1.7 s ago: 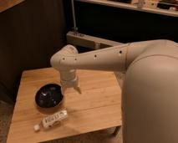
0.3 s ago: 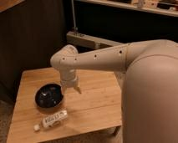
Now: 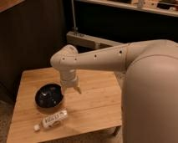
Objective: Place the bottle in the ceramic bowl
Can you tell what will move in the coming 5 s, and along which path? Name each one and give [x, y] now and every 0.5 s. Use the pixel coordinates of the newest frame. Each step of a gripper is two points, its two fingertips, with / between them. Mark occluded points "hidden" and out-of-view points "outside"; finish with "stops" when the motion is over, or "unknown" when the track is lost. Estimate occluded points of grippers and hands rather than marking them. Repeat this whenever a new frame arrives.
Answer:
robot's right gripper: [62, 92]/[80, 91] [62, 92]/[80, 91] [62, 92]/[80, 91] [57, 96]/[73, 88] [54, 100]/[63, 86] [52, 100]/[60, 86] [46, 111]/[50, 95] [48, 121]/[48, 103] [43, 133]/[42, 114] [45, 133]/[44, 113] [47, 130]/[47, 111]

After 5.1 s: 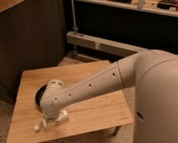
clear plastic bottle with white label: [52, 120] [52, 120] [52, 120] [52, 120] [52, 120] [52, 120] [51, 121] [51, 120] [51, 114] [52, 102] [47, 91]
robot's right gripper: [47, 130]/[47, 111] [47, 130]/[47, 111] [50, 130]/[49, 111] [53, 130]/[50, 111] [59, 123]/[56, 106] [60, 125]/[57, 108] [59, 122]/[57, 111] [58, 117]/[57, 116] [59, 109]/[59, 108] [59, 98]/[59, 96] [55, 88]/[55, 86]

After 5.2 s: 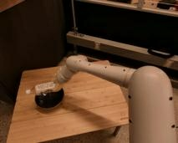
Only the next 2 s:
clear plastic bottle with white label: [44, 88] [39, 89] [40, 96] [39, 97] [39, 98]
robot's right gripper: [52, 85]/[52, 84] [46, 86]/[45, 85] [47, 94]/[46, 91] [47, 100]/[43, 87] [49, 103]/[44, 86]

